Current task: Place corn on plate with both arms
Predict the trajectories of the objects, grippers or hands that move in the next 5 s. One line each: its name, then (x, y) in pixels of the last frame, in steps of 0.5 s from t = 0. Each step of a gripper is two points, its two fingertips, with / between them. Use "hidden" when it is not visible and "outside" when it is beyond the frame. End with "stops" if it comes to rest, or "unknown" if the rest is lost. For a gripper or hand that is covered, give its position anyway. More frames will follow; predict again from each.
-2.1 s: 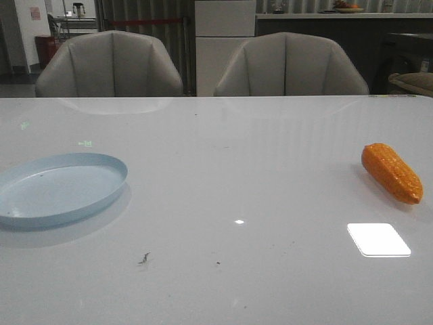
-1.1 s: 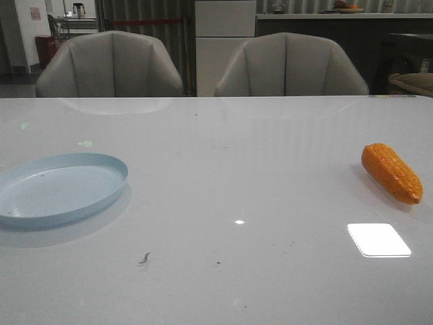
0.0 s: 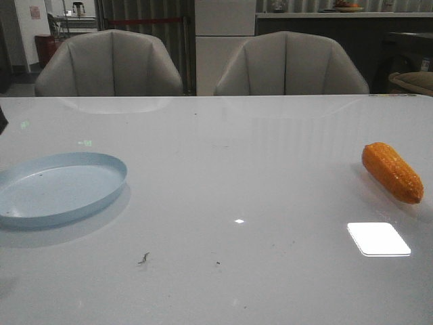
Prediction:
light blue plate: (55, 189) (55, 189) (70, 172) (95, 144) (165, 106) (220, 167) (216, 180) stops
orange corn cob: (392, 173) (392, 173) (392, 173) (392, 173) (392, 173) (392, 173) (392, 173) (393, 173) (394, 173) (389, 172) (354, 146)
robot's left gripper: outside outside/(4, 187) outside (35, 123)/(43, 122) (117, 93)/(124, 91) (167, 163)/(174, 161) (148, 157)/(175, 155) (115, 77)/(142, 78) outside outside outside
robot's right gripper: outside outside outside outside outside outside outside outside (374, 142)/(417, 149) (356, 182)/(395, 187) (340, 153)/(371, 155)

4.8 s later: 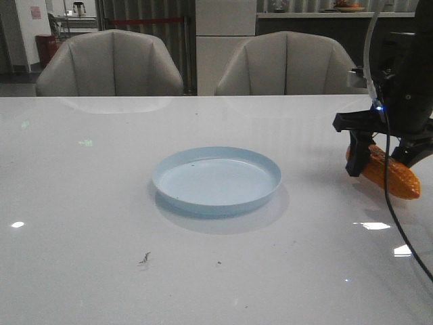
orange corn cob: (383, 171) (311, 107) (226, 157) (215, 171) stops
robot's right gripper: (357, 179)/(390, 183) (281, 114)/(309, 115) (196, 164)/(227, 159) (191, 140)/(224, 134) outside outside outside stops

